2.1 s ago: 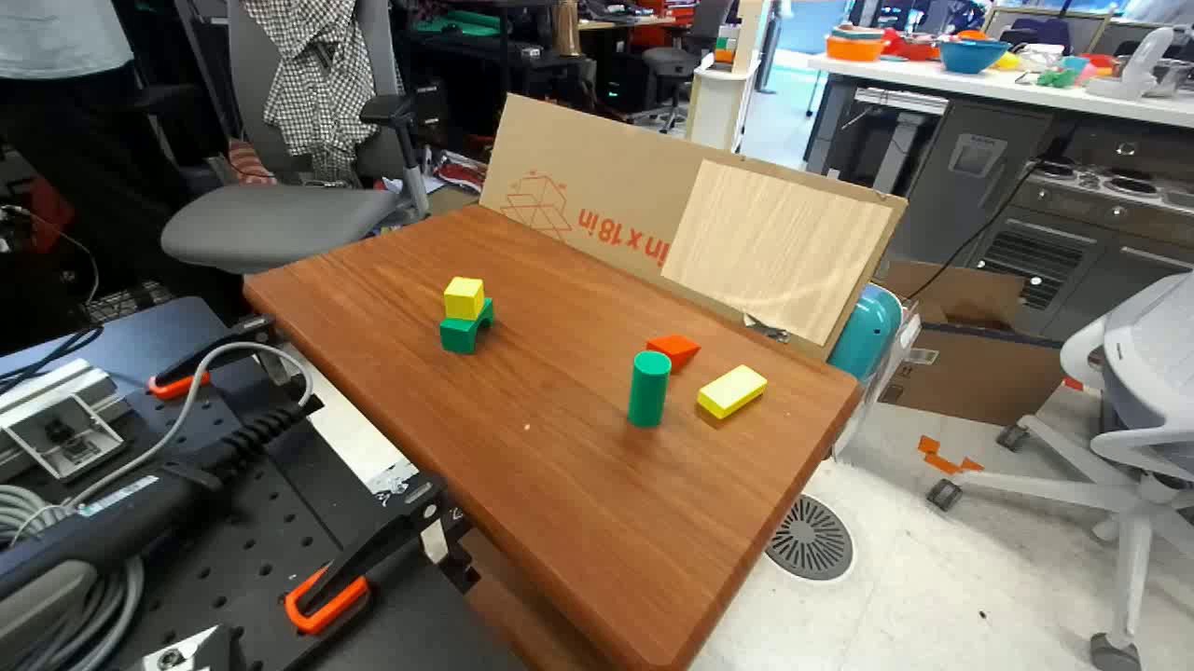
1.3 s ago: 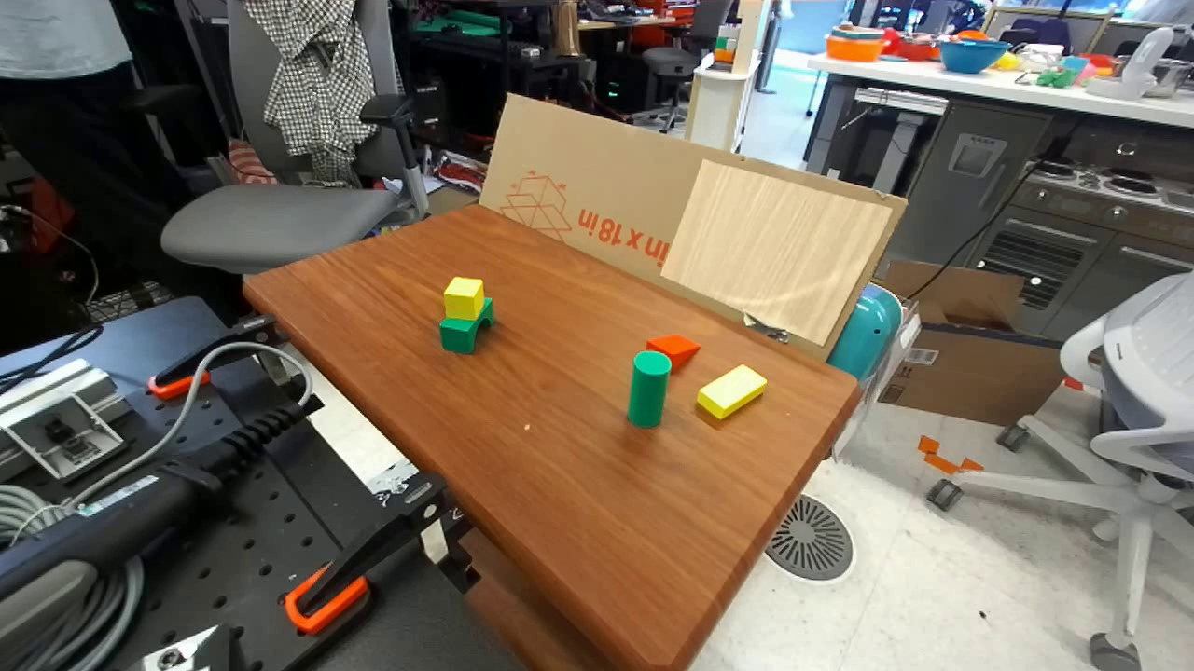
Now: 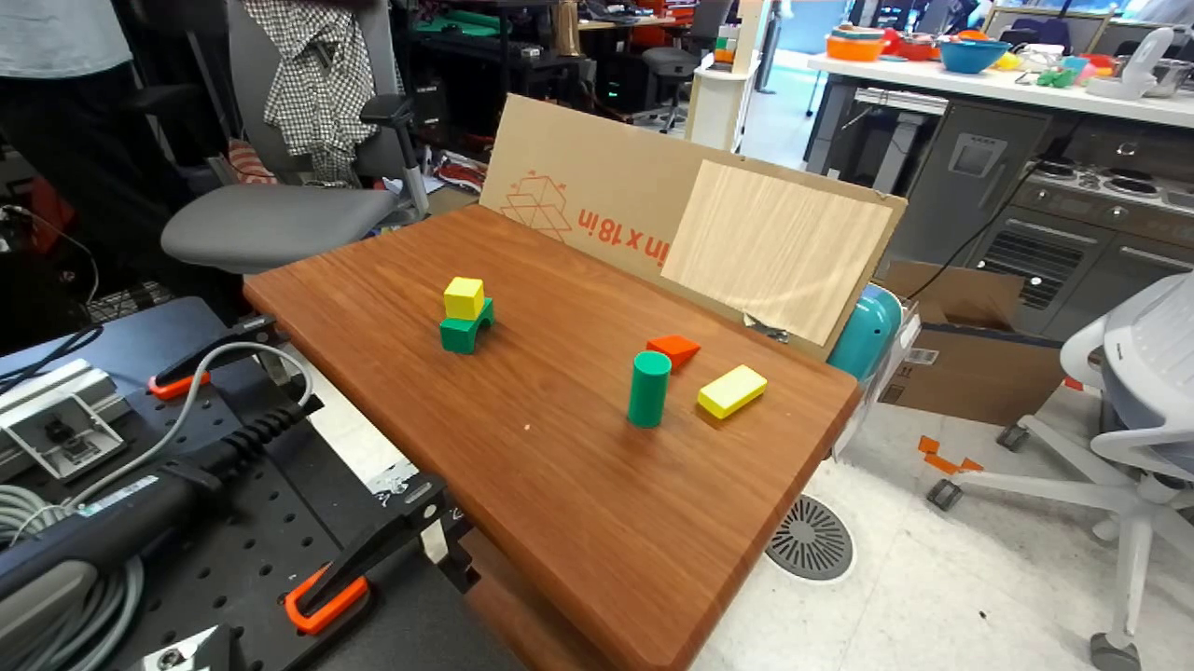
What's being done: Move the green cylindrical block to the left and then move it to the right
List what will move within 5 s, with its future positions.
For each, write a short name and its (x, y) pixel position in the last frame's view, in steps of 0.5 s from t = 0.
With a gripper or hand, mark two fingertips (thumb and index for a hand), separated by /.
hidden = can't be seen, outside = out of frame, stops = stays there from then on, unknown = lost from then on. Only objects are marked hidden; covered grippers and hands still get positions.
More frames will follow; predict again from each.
green cylindrical block: (647, 388) (647, 388) (647, 388) (647, 388) (647, 388) (647, 388) (646, 387) (636, 383) (618, 373) (562, 334) (512, 339)
gripper: (329, 3)/(200, 31) (552, 332)/(435, 286) (651, 399)/(557, 347) (709, 389)/(620, 345) (705, 383)/(622, 342) (687, 387)/(606, 345) (670, 403)/(590, 358) (648, 405)/(601, 378) (637, 404)/(609, 387) (582, 359)/(552, 346) (503, 363)/(473, 350)

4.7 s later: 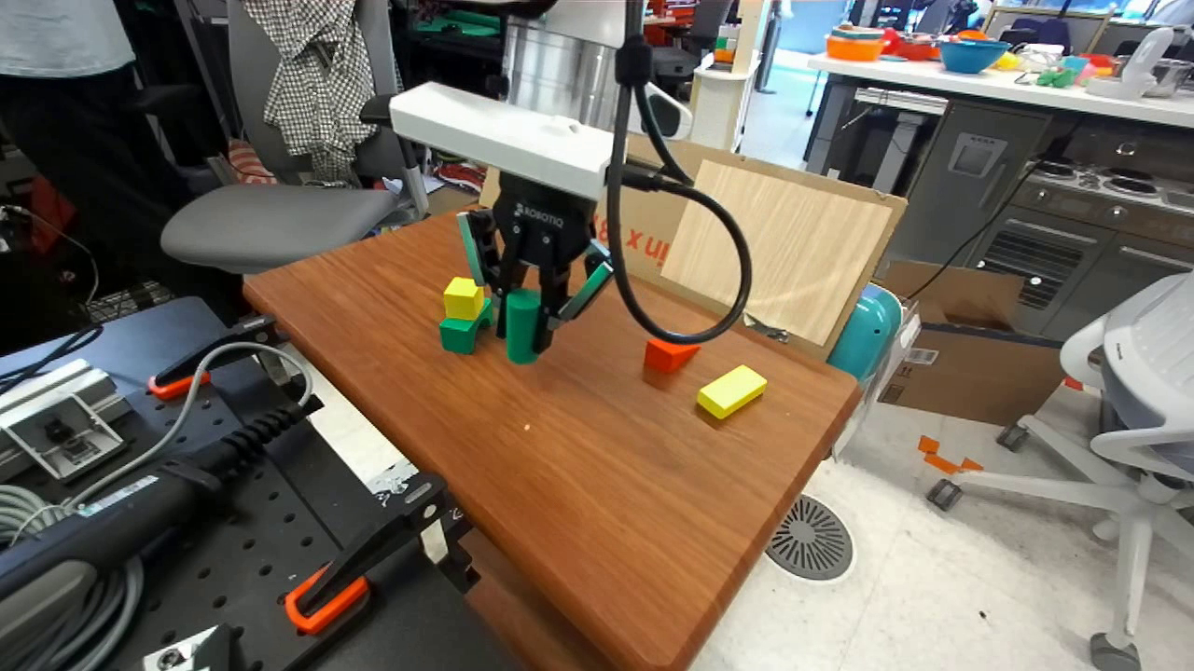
green cylindrical block: (522, 326) (504, 349) (496, 366) (503, 374) stops
human hand: outside outside outside outside (91, 140)/(90, 158) (58, 141)/(61, 156) (72, 143)/(79, 157) (82, 125)/(90, 140) (55, 86)/(63, 102) (28, 47)/(35, 63) outside
gripper: (540, 349)/(510, 336) (494, 373)/(464, 360) (519, 394)/(489, 383) (540, 395)/(480, 371) (607, 331)/(523, 296) (663, 316)/(570, 271) (667, 319)/(573, 273) (656, 320)/(562, 275) (598, 320)/(503, 283) (544, 337)/(449, 306) (567, 342)/(473, 322)

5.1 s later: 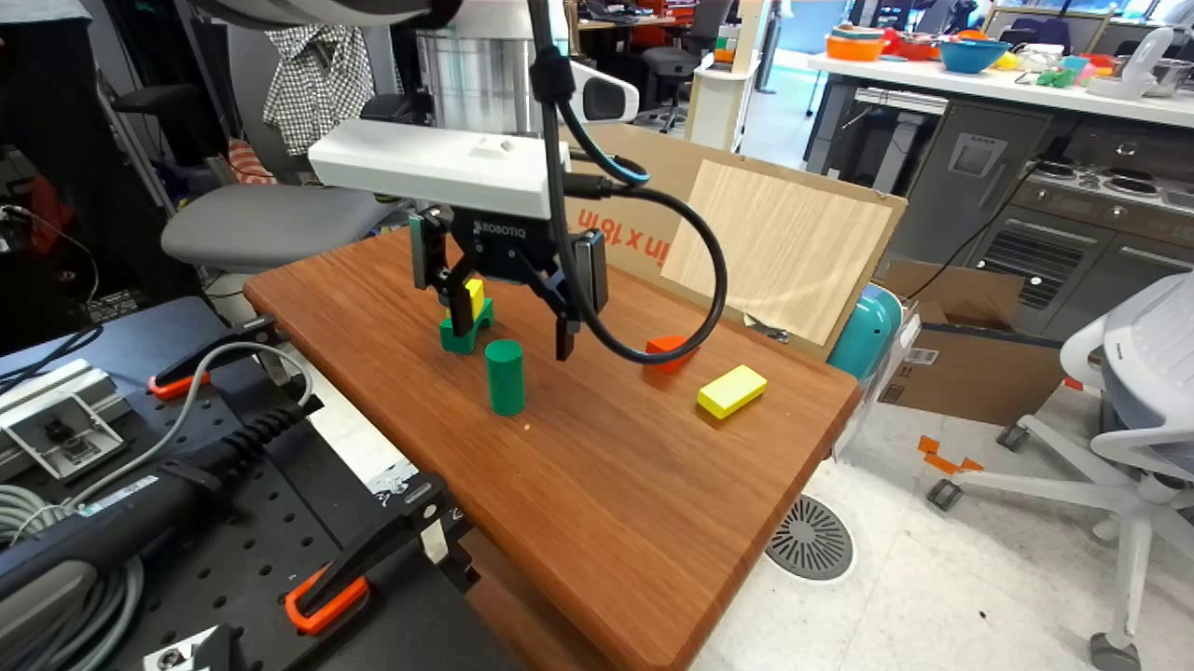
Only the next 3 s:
green cylindrical block: (506, 376) (506, 376) (524, 378) (579, 373) (631, 377) stops
gripper: (560, 354)/(467, 333) (546, 384)/(471, 365) (543, 389)/(511, 380) (604, 391)/(573, 374) (648, 400)/(619, 381) (654, 399)/(620, 376) (687, 337)/(606, 295)

